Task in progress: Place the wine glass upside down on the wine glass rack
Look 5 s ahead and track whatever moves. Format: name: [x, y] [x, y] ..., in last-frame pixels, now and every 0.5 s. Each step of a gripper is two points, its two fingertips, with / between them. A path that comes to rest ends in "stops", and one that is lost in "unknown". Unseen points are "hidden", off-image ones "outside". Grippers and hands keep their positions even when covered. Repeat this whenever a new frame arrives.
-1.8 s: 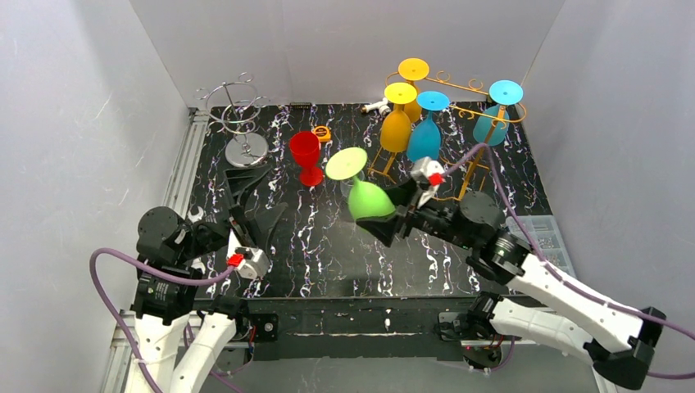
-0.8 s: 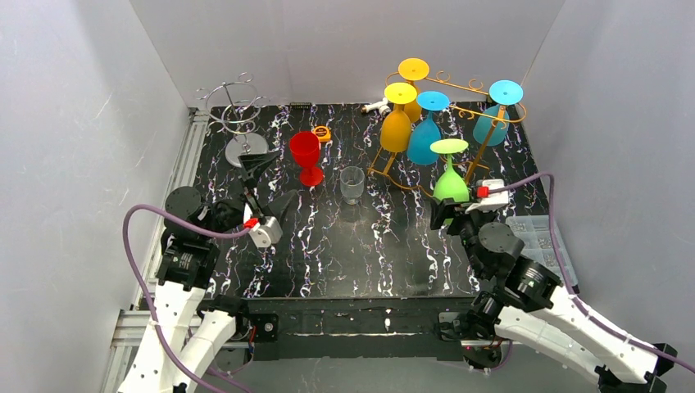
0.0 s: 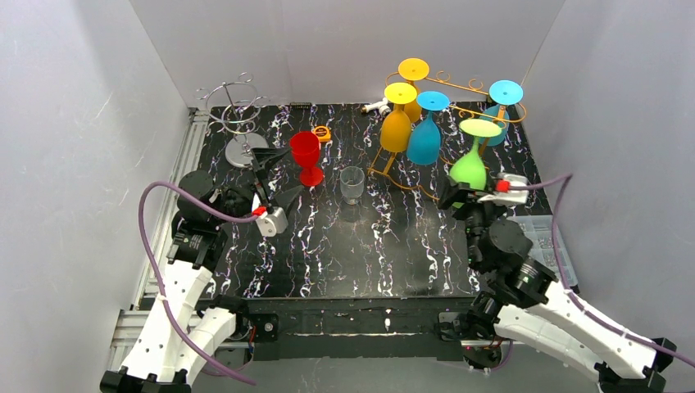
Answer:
green wine glass: [471, 162] [464, 158] [476, 160] [482, 159] [482, 155] [483, 151] [498, 147] [497, 148] [494, 150] stops
robot's left gripper: [293, 151]/[304, 185] [300, 158]/[306, 190] [301, 159]/[306, 190] [302, 163]/[305, 194] [304, 158]/[308, 190] [308, 156]/[311, 187] stops
robot's right gripper: [448, 176]/[481, 182] [449, 174]/[483, 180] [460, 175]/[492, 184] [464, 173]/[495, 182] [459, 170]/[491, 176] [465, 167]/[498, 174] [479, 162]/[511, 172] [475, 162]/[506, 170] [471, 165]/[502, 173] stops

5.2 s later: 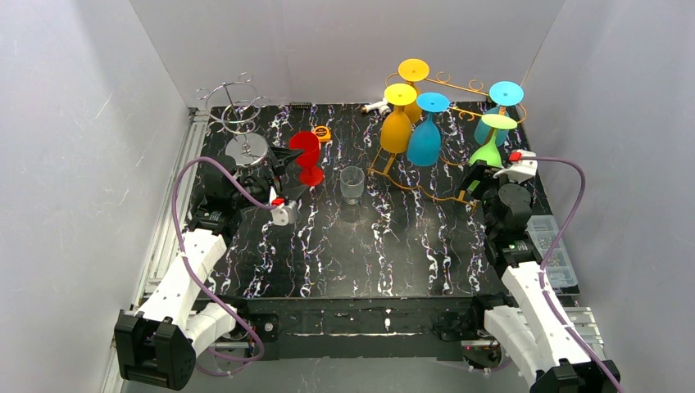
robot's left gripper: [305, 153]/[308, 184] [304, 152]/[308, 184] [302, 152]/[307, 184] [302, 151]/[307, 184] [296, 140]/[304, 174] [239, 84]/[265, 112] [222, 63]/[247, 81] [197, 69]/[231, 82] [202, 81]/[229, 85] [219, 85]/[237, 86] [231, 87]/[233, 87]
robot's right gripper: [469, 164]/[498, 171] [471, 162]/[501, 169] [472, 160]/[502, 169] [471, 158]/[503, 167] [474, 161]/[506, 171] [455, 183]/[485, 186] [414, 203]/[439, 201] [357, 228]/[385, 215] [360, 212]/[390, 201] [374, 200]/[405, 193] [375, 194]/[403, 188]

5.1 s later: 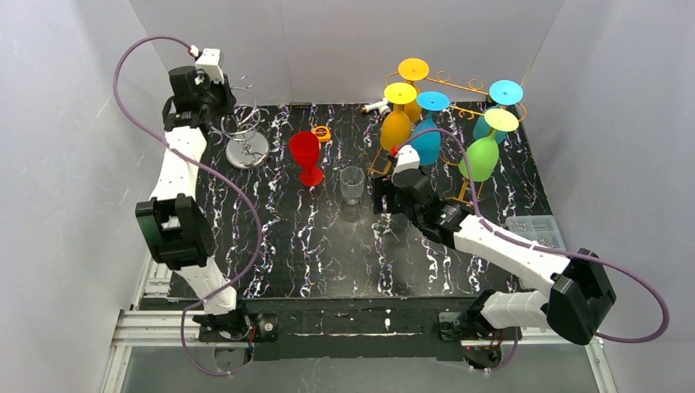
silver wire glass rack: [241, 127] [242, 155] [274, 187] [287, 204] [292, 207] stops
clear wine glass: [352, 185] [352, 185] [352, 185] [352, 185] [352, 185] [352, 189] [351, 196] [354, 206] [359, 213] [356, 184] [343, 163]
robot's left gripper: [231, 97]/[233, 97] [235, 120]/[237, 121] [271, 145]/[273, 146] [290, 168]/[291, 169] [273, 153]/[298, 170] [255, 148]/[288, 170] [248, 146]/[282, 168] [248, 146]/[282, 168] [262, 147]/[292, 171] [279, 145]/[304, 170] [295, 150]/[311, 161]
robot's right gripper: [373, 195]/[399, 189] [369, 194]/[394, 189] [367, 195]/[393, 190] [358, 177]/[383, 175] [353, 175]/[373, 175] [358, 177]/[363, 177] [362, 191]/[364, 191] [369, 201]/[371, 201] [388, 197]/[390, 196] [371, 162]/[374, 161] [353, 147]/[355, 146]

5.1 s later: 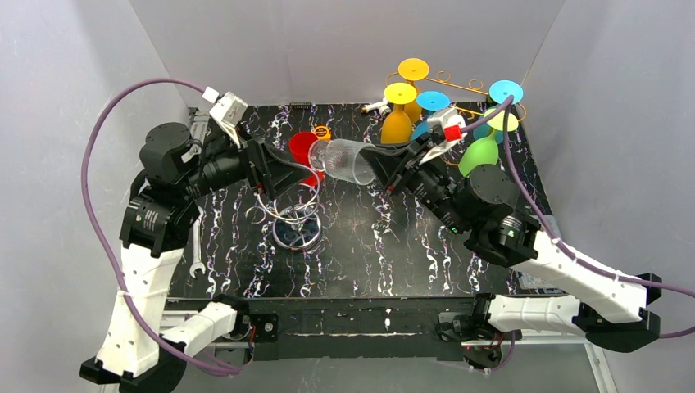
clear wine glass: [342, 161] [328, 159] [320, 154] [311, 148] [310, 151] [322, 174] [333, 187] [345, 190] [351, 193] [345, 217] [340, 231]
robot's left gripper: [290, 154]/[309, 173] [303, 145]/[307, 148] [300, 141]/[302, 142] [291, 128]/[293, 129] [292, 130]/[293, 131] [297, 141]/[299, 142] [284, 135]/[307, 158] [265, 141]/[293, 163] [252, 154]/[281, 179] [249, 170]/[273, 199] [258, 162]/[282, 189]
robot's right gripper: [363, 147]/[365, 146] [346, 146]/[348, 144] [339, 142]/[341, 140] [326, 137]/[329, 135] [326, 147]/[329, 145] [334, 159]/[336, 157] [337, 176]/[340, 175] [354, 181]/[357, 180] [363, 180]/[366, 178] [365, 185]/[368, 183] [350, 214]/[352, 211]

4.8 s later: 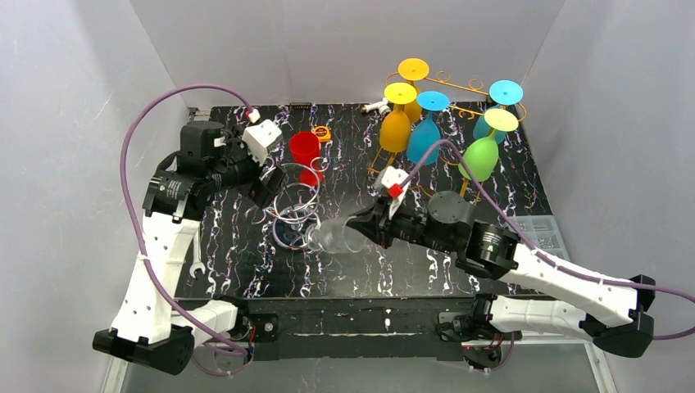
clear wine glass: [338, 236] [344, 224] [347, 213] [349, 206] [360, 205] [353, 184] [336, 163] [320, 150] [316, 147] [313, 151] [308, 159]
robot's left gripper: [259, 161]/[282, 188] [258, 162]/[282, 190] [253, 164]/[278, 192] [250, 172]/[276, 202] [249, 178]/[275, 208] [255, 199]/[279, 232] [268, 168]/[291, 195] [288, 144]/[293, 149] [290, 139]/[291, 140] [286, 140]/[288, 144] [280, 141]/[293, 161]
robot's right gripper: [346, 221]/[348, 218] [348, 213]/[350, 210] [352, 203]/[354, 201] [355, 194]/[357, 192] [371, 194]/[374, 192] [374, 170]/[376, 168] [346, 150]/[348, 149] [334, 141]/[336, 140] [333, 139]/[335, 138] [328, 148]/[330, 147] [324, 154]/[326, 153]

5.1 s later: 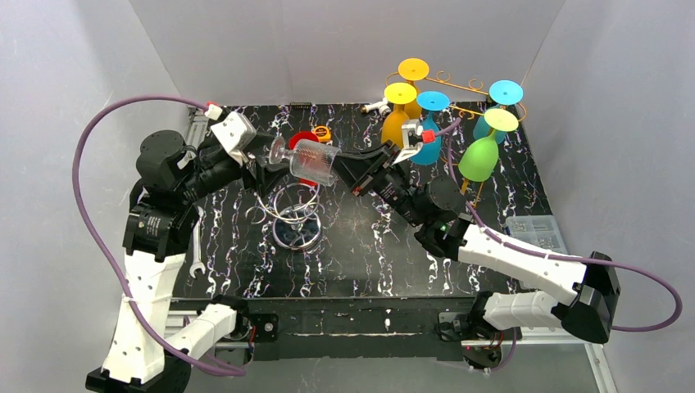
clear wine glass: [307, 160] [309, 154] [304, 159] [297, 178] [292, 193] [291, 197] [290, 196] [290, 193] [296, 198] [339, 213] [342, 225]
robot's left gripper: [277, 139]/[294, 164] [289, 144]/[290, 145] [284, 133]/[285, 134] [282, 142]/[283, 144] [281, 148]/[281, 149] [279, 161]/[280, 162] [281, 162]/[282, 164] [282, 160]/[283, 161] [281, 160]/[281, 162] [268, 140]/[282, 179] [251, 139]/[275, 177]
robot's right gripper: [325, 153]/[327, 152] [327, 154]/[328, 153] [327, 177]/[338, 166] [325, 191]/[343, 173] [325, 212]/[336, 186] [308, 206]/[321, 183] [295, 207]/[302, 182] [286, 217]/[294, 195] [286, 219]/[288, 200] [312, 226]/[319, 206] [340, 249]/[351, 230]

